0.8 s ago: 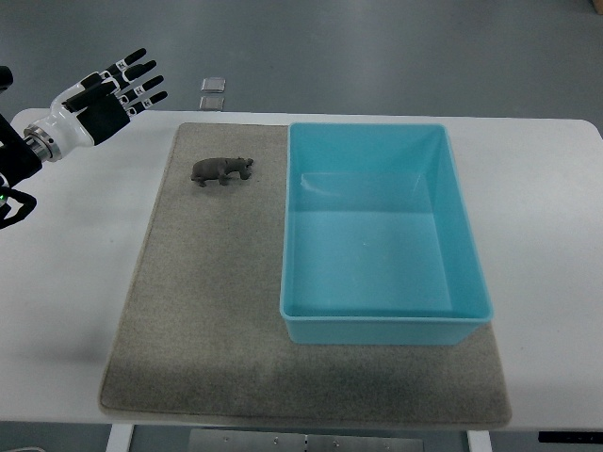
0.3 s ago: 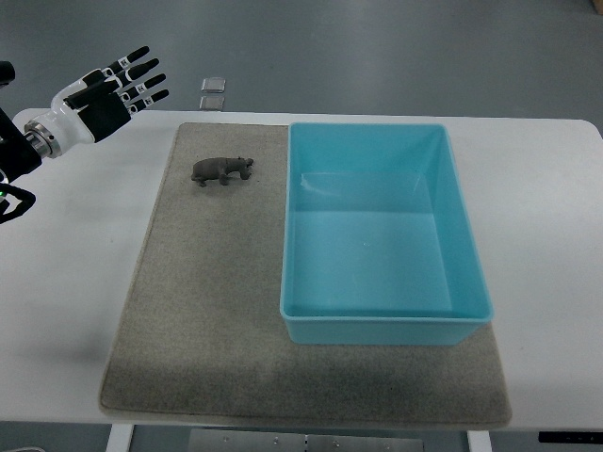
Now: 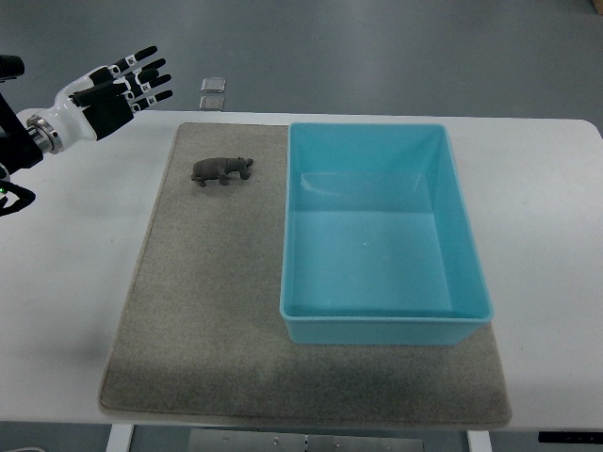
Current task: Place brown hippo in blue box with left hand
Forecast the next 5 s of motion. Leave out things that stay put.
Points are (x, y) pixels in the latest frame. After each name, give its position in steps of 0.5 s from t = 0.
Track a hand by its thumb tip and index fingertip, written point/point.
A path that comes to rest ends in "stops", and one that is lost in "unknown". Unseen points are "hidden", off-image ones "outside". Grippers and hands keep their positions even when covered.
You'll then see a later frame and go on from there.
brown toy hippo: (221, 169) (221, 169) (221, 169) (221, 169) (221, 169) (221, 169) (221, 169) (222, 169) (217, 147) (239, 132) (296, 138)
black and white robot hand: (156, 73)/(155, 49) (195, 126)/(195, 71) (193, 167)/(207, 105) (199, 188)/(218, 122) (208, 194)/(229, 130) (210, 191)/(231, 137) (212, 184)/(228, 154) (213, 182)/(226, 159) (206, 159)/(221, 136) (225, 144)/(245, 120) (280, 148)/(305, 124)

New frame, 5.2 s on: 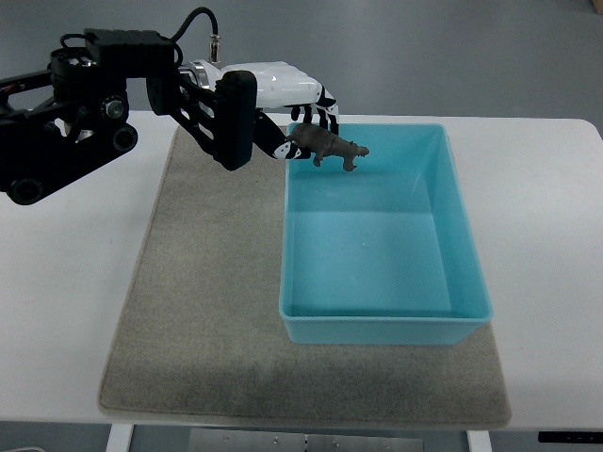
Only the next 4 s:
brown toy hippo: (326, 145) (350, 171) (357, 209) (355, 217) stops
black and white robot hand: (309, 153)/(336, 130) (333, 179)/(360, 157) (339, 200)/(379, 172) (346, 174)/(396, 104) (322, 92)/(345, 1) (254, 68)/(261, 0) (208, 61)/(215, 12) (165, 56)/(174, 26) (124, 52)/(136, 39)

